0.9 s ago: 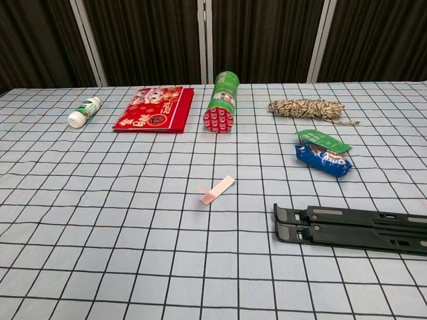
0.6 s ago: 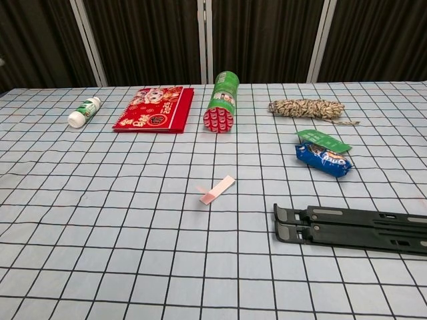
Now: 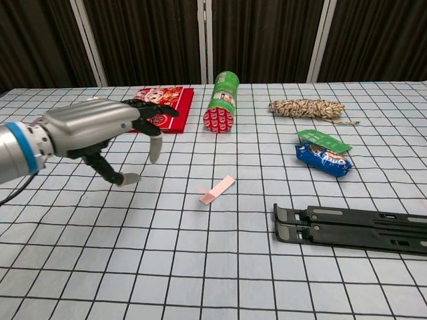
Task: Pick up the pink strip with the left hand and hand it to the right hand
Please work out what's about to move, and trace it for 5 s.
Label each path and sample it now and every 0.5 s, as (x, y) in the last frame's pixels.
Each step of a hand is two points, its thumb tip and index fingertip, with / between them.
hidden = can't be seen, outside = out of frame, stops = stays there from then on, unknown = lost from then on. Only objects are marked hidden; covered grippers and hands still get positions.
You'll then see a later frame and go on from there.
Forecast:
pink strip pad with blue backing: (218, 190) (218, 190) (218, 190) (218, 190) (212, 189) (205, 173) (234, 133) (274, 99) (280, 94) (287, 94) (287, 101)
curled pink sticky note: (207, 194) (207, 194) (207, 194) (207, 194) (204, 190) (207, 157) (234, 109) (274, 71) (282, 67) (286, 65) (288, 74)
left robot hand: (140, 177)/(153, 162) (180, 190)/(190, 179) (192, 195)/(199, 189) (195, 191)/(197, 189) (197, 183)/(197, 181) (204, 147)/(204, 144) (230, 99)/(231, 95) (270, 61)/(269, 57) (278, 55)/(276, 51) (281, 53)/(279, 49) (285, 63)/(282, 59)
right robot hand: outside outside outside outside outside outside (426, 123)/(414, 85) (327, 127)/(319, 95) (295, 126)/(294, 98) (290, 118)/(293, 99) (294, 114)/(295, 104)

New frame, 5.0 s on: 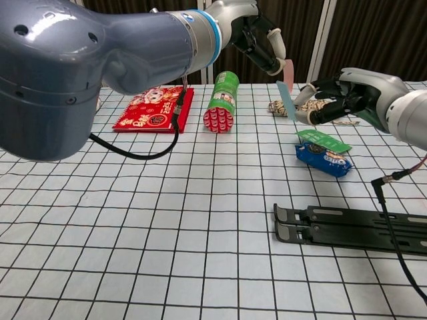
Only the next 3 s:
pink strip pad with blue backing: (287, 101) (293, 101) (296, 100) (306, 127) (300, 167) (294, 181) (294, 181)
curled pink sticky note: (288, 74) (294, 71) (297, 71) (303, 39) (248, 53) (230, 181) (230, 181)
left robot hand: (285, 63)/(282, 59) (292, 61)/(288, 57) (294, 62)/(291, 57) (296, 31)/(294, 27) (238, 43)/(236, 39) (122, 57)/(129, 0) (6, 25)/(3, 0)
right robot hand: (294, 114)/(295, 104) (295, 111)/(296, 103) (296, 110)/(297, 103) (308, 135)/(309, 126) (322, 149)/(316, 116) (396, 133)/(385, 59) outside

